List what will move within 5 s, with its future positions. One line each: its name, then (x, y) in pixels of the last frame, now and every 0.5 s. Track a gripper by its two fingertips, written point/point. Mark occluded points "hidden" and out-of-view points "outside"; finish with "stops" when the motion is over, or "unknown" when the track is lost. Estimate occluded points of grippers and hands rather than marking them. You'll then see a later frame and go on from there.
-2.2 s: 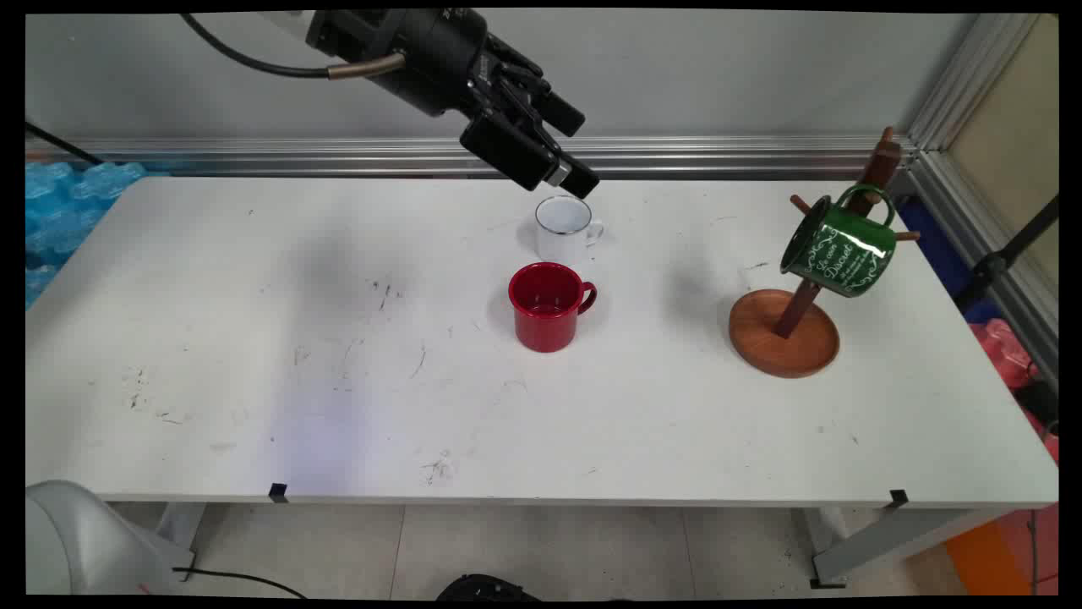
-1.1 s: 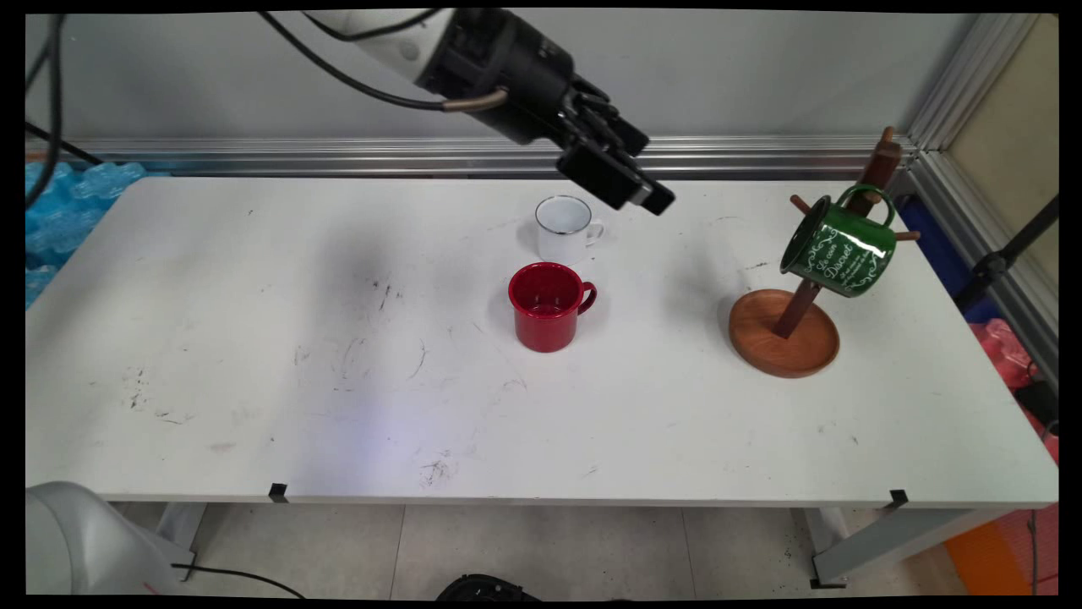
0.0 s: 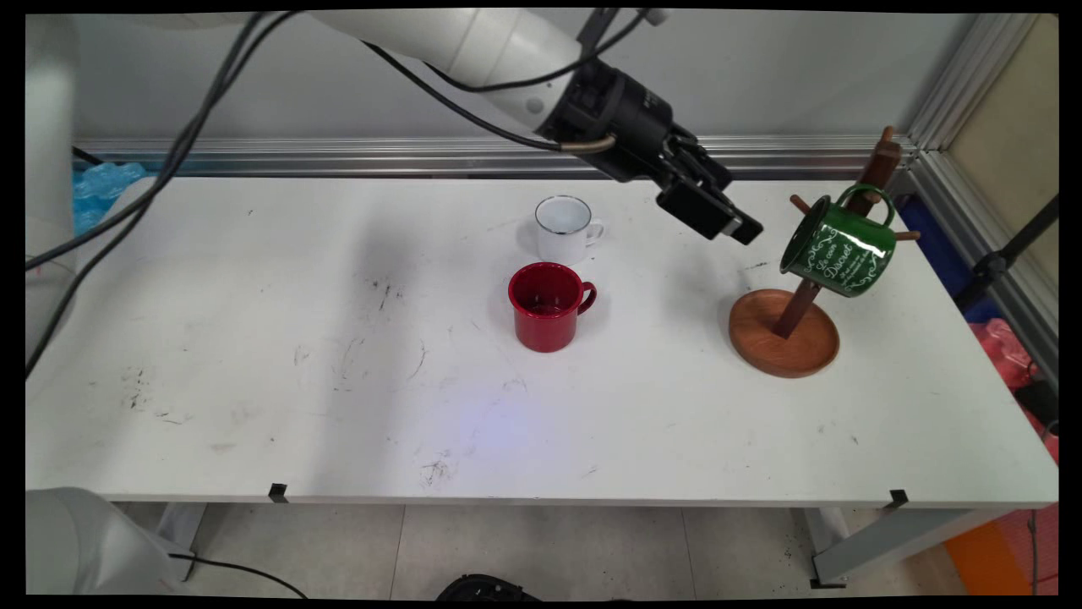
green patterned mug: (842, 247) (842, 247) (842, 247) (842, 247) (842, 247) (843, 247) (849, 247) (864, 239) (861, 225) (840, 208) (797, 199)
black robot gripper: (756, 233)/(727, 179) (782, 249)/(755, 195) (803, 257)/(778, 205) (823, 266)/(797, 215) (838, 271)/(816, 226) (847, 268)/(832, 241) (849, 269)/(841, 255) (860, 262)/(853, 250) (854, 249)/(848, 238) (832, 233)/(827, 221) (790, 224)/(787, 212)

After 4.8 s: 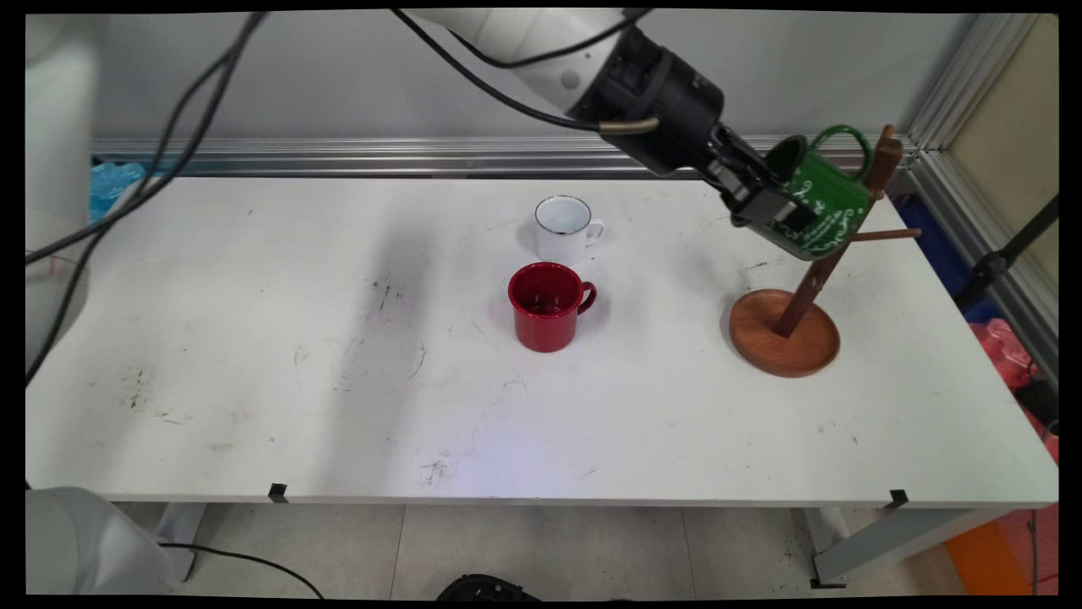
green patterned mug: (818, 198) (766, 201) (689, 219) (627, 246) (596, 275) (573, 304) (565, 327) (558, 350) (552, 366) (548, 376) (546, 386)
black robot gripper: (810, 222)/(806, 210) (761, 228)/(759, 216) (683, 248)/(683, 236) (618, 278)/(619, 266) (587, 308)/(589, 296) (564, 338)/(566, 326) (558, 362)/(559, 351) (553, 386)/(554, 375) (551, 403)/(551, 391) (551, 412)/(550, 400) (552, 420)/(551, 409)

